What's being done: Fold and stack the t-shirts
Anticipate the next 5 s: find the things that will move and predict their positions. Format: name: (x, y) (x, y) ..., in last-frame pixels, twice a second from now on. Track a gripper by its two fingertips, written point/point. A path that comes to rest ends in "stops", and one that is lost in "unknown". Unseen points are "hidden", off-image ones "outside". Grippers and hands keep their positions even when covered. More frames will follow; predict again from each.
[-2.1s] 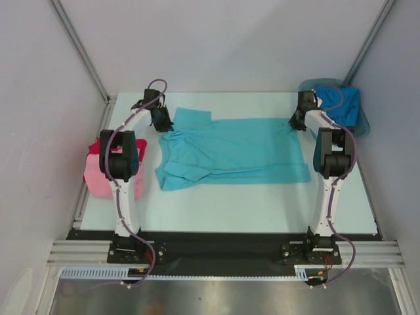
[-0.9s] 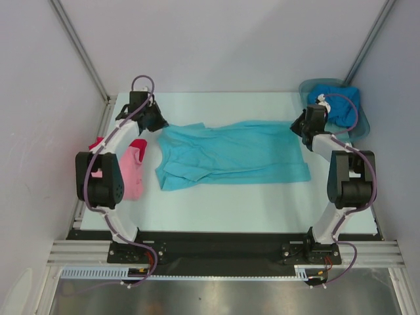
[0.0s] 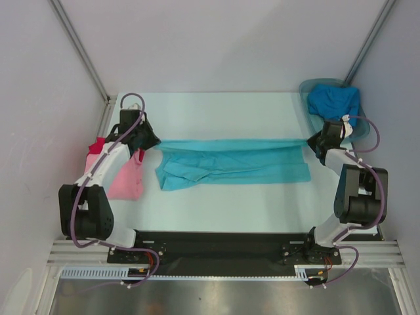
robot's left gripper: (159, 141)/(159, 141) (156, 150)/(156, 150) (148, 161)/(158, 155) (153, 161)/(162, 155) (168, 183)/(178, 178) (163, 192)/(172, 187) (159, 197)/(168, 192) (157, 198)/(166, 192) (160, 193)/(169, 187) (162, 189)/(170, 183) (164, 185)/(173, 179)
robot's right gripper: (312, 141)/(312, 141) (313, 149)/(313, 149) (311, 146)/(319, 158) (308, 143)/(316, 158) (305, 154)/(313, 169) (301, 164)/(308, 179) (302, 166)/(307, 180) (302, 163)/(307, 178) (301, 164)/(306, 179) (300, 170)/(305, 185) (302, 169)/(307, 184)

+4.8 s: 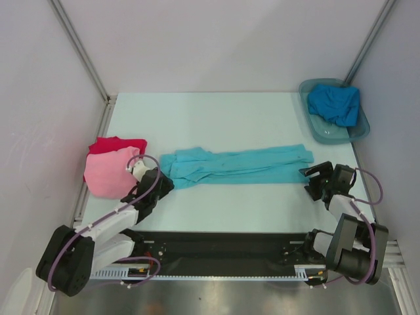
turquoise t-shirt: (233, 167) (235, 167) (237, 166) (239, 166) (243, 164) (231, 163) (225, 165) (213, 169) (206, 173) stops
robot's left gripper: (162, 187)/(171, 181) (167, 182)/(175, 175) (171, 172)/(179, 165) (175, 168)/(175, 168) (178, 147)/(178, 147) (182, 135)/(182, 135) (193, 117)/(193, 117) (193, 124)/(193, 124) (192, 123)/(199, 120) (187, 126)/(195, 123) (169, 110)/(179, 106)
robot's right gripper: (301, 170)/(306, 186) (303, 164)/(307, 179) (295, 153)/(298, 167) (298, 165)/(298, 165) (298, 170)/(298, 170) (271, 187)/(271, 187) (246, 208)/(246, 208) (207, 212)/(207, 212) (187, 223)/(187, 223) (180, 214)/(194, 216) (189, 181)/(204, 185)

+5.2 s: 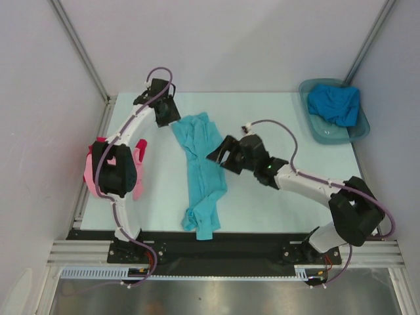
turquoise t-shirt: (203, 172) (203, 172) (203, 172) (203, 172) (203, 172) (203, 172) (203, 173) (204, 171) (208, 167) (214, 161) (220, 153)
robot's left gripper: (169, 125)/(178, 121) (171, 144)/(179, 140) (171, 143)/(179, 138) (171, 144)/(179, 139) (177, 133)/(183, 128) (185, 131)/(192, 126) (190, 132)/(196, 128) (188, 133)/(188, 132) (199, 121)/(201, 120) (205, 126)/(209, 124) (199, 126)/(205, 124)
robot's right gripper: (208, 158)/(220, 164) (232, 133)/(241, 142) (221, 128)/(228, 136) (215, 126)/(221, 134) (211, 123)/(216, 130) (205, 127)/(209, 133) (204, 134)/(204, 134) (215, 132)/(215, 132) (231, 124)/(231, 124) (250, 108)/(250, 108) (264, 103)/(264, 103)

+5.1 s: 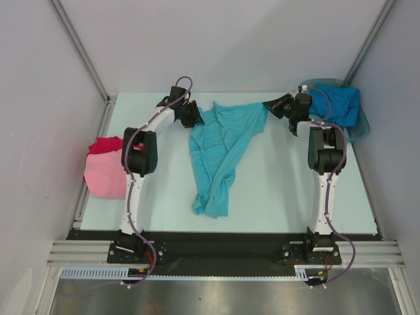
turquoise t-shirt: (222, 151) (221, 150) (219, 151) (217, 153) (213, 158) (213, 157) stops
robot's left gripper: (197, 126)/(203, 124) (192, 125)/(198, 123) (192, 126)/(199, 123) (195, 127)/(201, 124) (195, 127)/(202, 125) (188, 130)/(202, 125) (165, 130)/(181, 123) (163, 126)/(179, 118) (165, 132)/(180, 124) (174, 128)/(189, 122) (195, 156)/(211, 154)
robot's right gripper: (265, 104)/(265, 104) (261, 105)/(261, 105) (250, 116)/(250, 116) (227, 98)/(227, 98) (201, 109)/(201, 109) (205, 117)/(205, 117) (205, 119)/(205, 119) (185, 114)/(185, 114) (196, 115)/(205, 125) (225, 86)/(234, 95) (234, 151)/(244, 161)

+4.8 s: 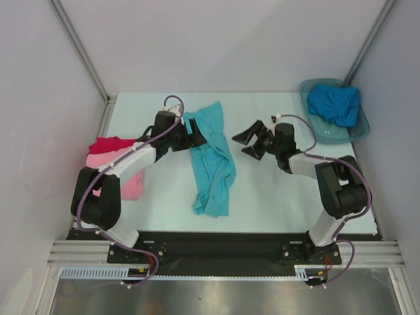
robot's left gripper: (190, 145)/(206, 141) (204, 171)/(221, 170) (199, 194)/(216, 196) (185, 202)/(202, 203) (178, 206)/(195, 206) (178, 204)/(195, 204) stops
robot's right gripper: (233, 137)/(242, 148) (228, 158)/(238, 167) (235, 160)/(245, 168) (225, 162)/(235, 168) (222, 162)/(228, 167) (223, 162)/(230, 166) (225, 168)/(231, 173) (223, 168)/(223, 168) (212, 168)/(212, 168) (200, 179)/(201, 180) (207, 163)/(218, 167)

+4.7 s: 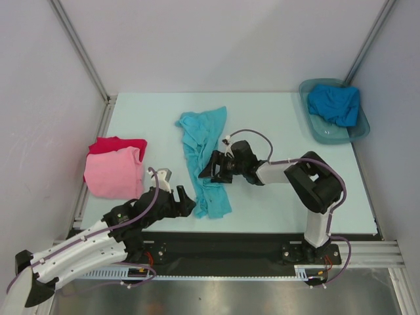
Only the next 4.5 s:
robot's left gripper: (177, 203)/(194, 203) (180, 203)/(198, 204) (184, 207)/(201, 208) (186, 208)/(203, 209) (190, 208)/(206, 209) (190, 208)/(197, 208) (190, 210)/(203, 211) (211, 209)/(212, 209) (202, 214)/(202, 214) (199, 214)/(199, 214)
robot's right gripper: (200, 176)/(211, 180) (213, 159)/(224, 162) (228, 191)/(240, 196) (222, 196)/(230, 199) (224, 201)/(224, 201) (226, 201)/(226, 201) (229, 201)/(229, 201) (230, 201)/(230, 201) (234, 201)/(234, 201) (239, 205)/(239, 205)

